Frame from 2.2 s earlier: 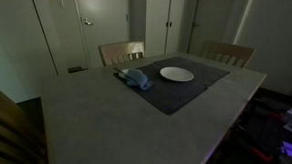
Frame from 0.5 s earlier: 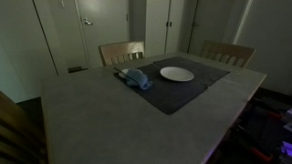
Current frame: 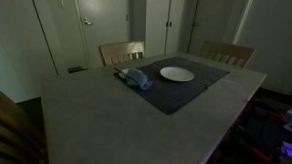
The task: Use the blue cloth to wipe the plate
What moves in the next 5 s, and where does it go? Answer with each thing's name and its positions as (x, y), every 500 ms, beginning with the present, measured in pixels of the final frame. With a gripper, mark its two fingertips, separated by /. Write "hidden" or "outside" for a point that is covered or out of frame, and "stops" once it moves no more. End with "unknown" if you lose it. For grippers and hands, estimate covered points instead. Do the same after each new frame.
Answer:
gripper: outside (173, 4)/outside (162, 18)/(149, 15) (157, 35)/(144, 34) (156, 42)/(144, 43) (151, 45)/(137, 46) (145, 53)/(129, 54) (149, 67)/(133, 68) (151, 76)/(137, 78) (151, 82)/(137, 85) (146, 76)/(131, 78)

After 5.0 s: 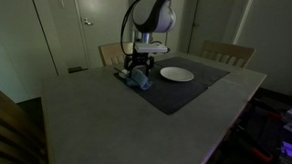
blue cloth: (139, 79) (139, 79) (139, 80) (139, 80) (138, 80) (138, 79) (140, 69) (148, 58) (158, 49) (169, 52) (172, 55)
gripper: (146, 76)/(131, 78) (142, 71)/(127, 72) (147, 79)/(132, 81) (147, 79)/(132, 81) (141, 79)/(134, 80) (139, 78)/(138, 79) (141, 69)/(139, 70) (148, 54)/(147, 54) (159, 48)/(158, 48) (171, 52)/(170, 52) (172, 53)/(171, 53)

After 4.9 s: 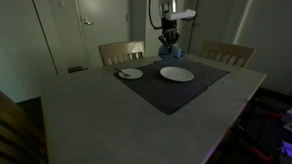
blue cloth: (171, 53) (175, 60) (180, 65) (184, 70) (184, 72) (177, 72) (177, 71) (179, 71) (178, 72) (173, 73) (175, 72)
gripper: (172, 52)/(171, 53) (175, 58)/(174, 58) (180, 63)/(179, 63) (184, 69)/(183, 69) (185, 72)/(184, 72) (178, 72)/(177, 72) (173, 69)/(172, 70) (176, 69)/(175, 69) (180, 71)/(179, 72) (172, 74)/(171, 74) (174, 69)/(173, 70)

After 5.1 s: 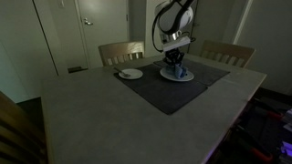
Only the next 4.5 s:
blue cloth: (177, 71) (178, 73) (179, 75) (180, 74) (181, 74) (174, 71) (163, 69) (152, 66) (145, 73) (144, 80)
gripper: (177, 69)/(176, 70) (186, 75)/(185, 75) (176, 76)/(175, 76) (173, 71)/(172, 71) (181, 73)/(180, 73) (178, 75)/(177, 76) (167, 70)/(166, 70) (153, 65)/(152, 65) (145, 72)/(144, 72) (146, 82)/(144, 82)

